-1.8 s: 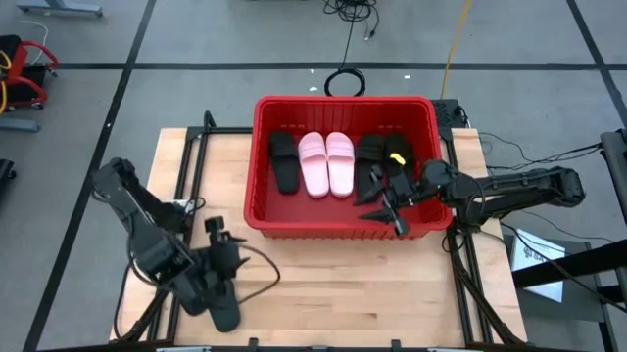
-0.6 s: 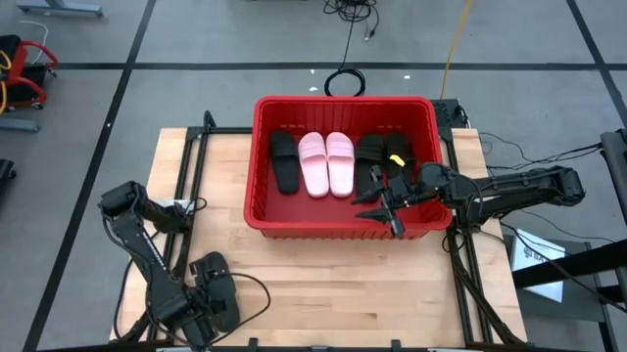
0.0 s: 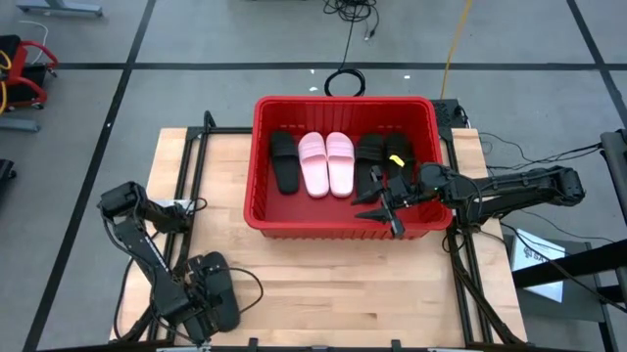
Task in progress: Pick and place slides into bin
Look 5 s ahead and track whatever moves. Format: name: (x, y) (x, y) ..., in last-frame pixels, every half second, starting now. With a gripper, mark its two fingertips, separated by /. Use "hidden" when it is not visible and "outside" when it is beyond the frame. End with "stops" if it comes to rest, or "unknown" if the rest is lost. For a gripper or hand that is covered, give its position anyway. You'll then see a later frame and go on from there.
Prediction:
black slide sandal: (220, 291) (220, 291) (220, 290) (220, 289) (218, 287) (218, 285) (218, 277) (215, 269) (219, 265) (226, 255) (234, 230)
left gripper: (215, 291)/(199, 271) (214, 288)/(199, 269) (216, 281)/(207, 270) (216, 277)/(210, 272) (215, 275)/(210, 270) (215, 273)/(210, 268) (215, 266)/(210, 261) (214, 258)/(209, 253) (220, 254)/(217, 248) (230, 243)/(227, 237) (239, 220)/(237, 214)

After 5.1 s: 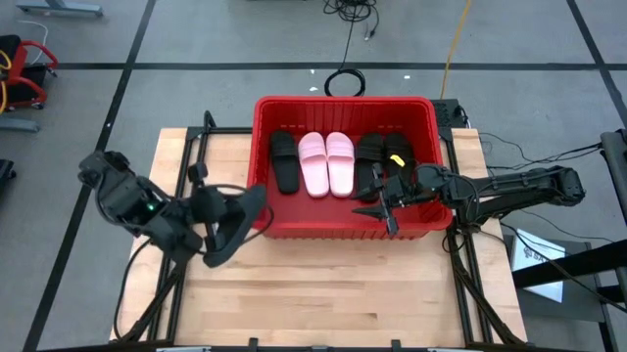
black slide sandal: (235, 225) (249, 185) (265, 152) (277, 132) (285, 128) (284, 130) (283, 135) (282, 141) (281, 146) (282, 153) (282, 159)
left gripper: (241, 215)/(239, 209) (253, 177)/(252, 171) (268, 144)/(269, 138) (277, 125)/(280, 120) (284, 124)/(288, 120) (283, 128)/(288, 125) (282, 133)/(287, 130) (281, 138)/(286, 135) (280, 143)/(285, 140) (281, 148)/(285, 145) (281, 153)/(286, 149)
right gripper: (350, 198)/(351, 210) (350, 195)/(351, 207) (352, 166)/(350, 180) (357, 144)/(354, 156) (359, 138)/(355, 149) (362, 136)/(358, 147) (364, 135)/(359, 147) (364, 135)/(359, 147) (364, 136)/(359, 147) (361, 137)/(357, 148) (358, 138)/(354, 150)

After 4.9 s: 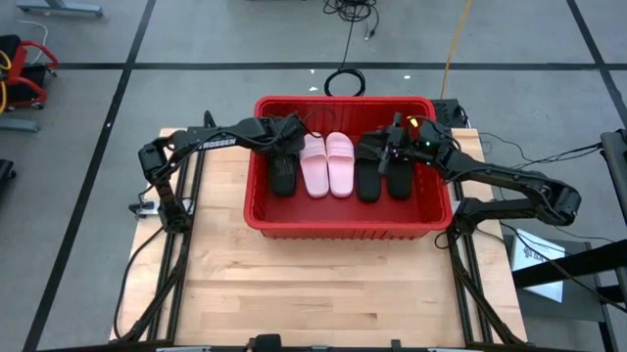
left gripper: (281, 153)/(286, 150) (278, 156)/(287, 148) (277, 157)/(286, 144) (280, 156)/(289, 139) (281, 159)/(288, 138) (283, 172)/(286, 151) (276, 182)/(275, 160) (267, 187)/(265, 164) (266, 190)/(264, 167) (261, 198)/(259, 176) (246, 194)/(245, 174)
right gripper: (359, 138)/(355, 150) (358, 137)/(354, 150) (358, 137)/(354, 150) (361, 133)/(356, 147) (364, 136)/(360, 153) (364, 161)/(363, 175) (366, 179)/(368, 192) (371, 184)/(373, 198) (385, 181)/(387, 195) (419, 178)/(423, 191) (434, 179)/(438, 194)

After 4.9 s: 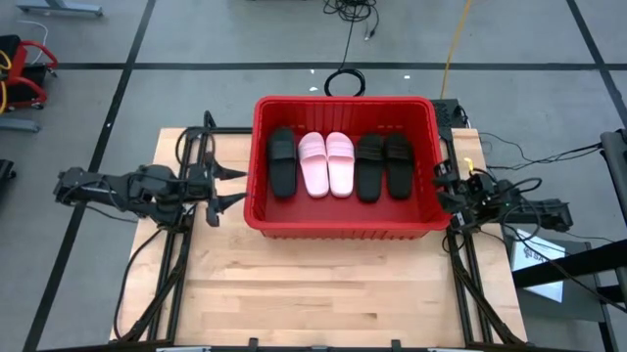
left gripper: (248, 195)/(247, 174) (237, 193)/(237, 174) (225, 196)/(227, 176) (229, 206)/(232, 187) (231, 214)/(235, 196) (236, 221)/(240, 202) (242, 219)/(244, 200) stops
right gripper: (433, 180)/(437, 195) (438, 177)/(443, 193) (442, 175)/(448, 192) (441, 175)/(447, 192) (438, 176)/(444, 192) (427, 181)/(430, 195) (417, 182)/(418, 194) (412, 183)/(414, 194) stops

